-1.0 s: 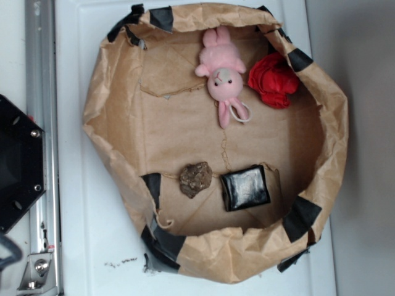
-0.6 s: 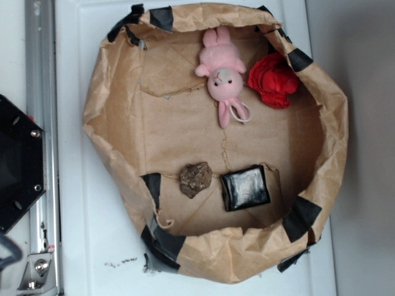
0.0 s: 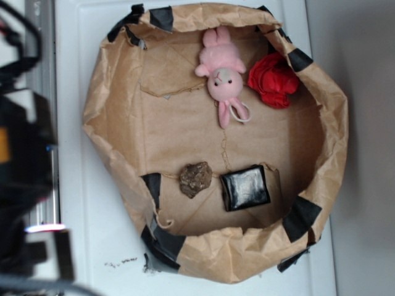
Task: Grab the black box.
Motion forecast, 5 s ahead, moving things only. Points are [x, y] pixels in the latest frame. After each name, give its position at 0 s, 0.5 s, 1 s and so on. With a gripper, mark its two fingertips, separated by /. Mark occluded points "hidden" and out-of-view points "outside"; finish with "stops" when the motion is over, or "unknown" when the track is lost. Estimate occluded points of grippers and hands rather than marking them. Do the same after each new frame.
robot gripper: [19, 108]/[22, 213] [113, 103]/[118, 200] [154, 102]/[159, 194] [169, 110]/[173, 197] [195, 123]/[195, 201] [220, 136]/[218, 206] [239, 159]/[231, 221] [244, 167]/[235, 218] [247, 171]/[238, 211] [240, 139]/[235, 179] [255, 88]/[258, 130]

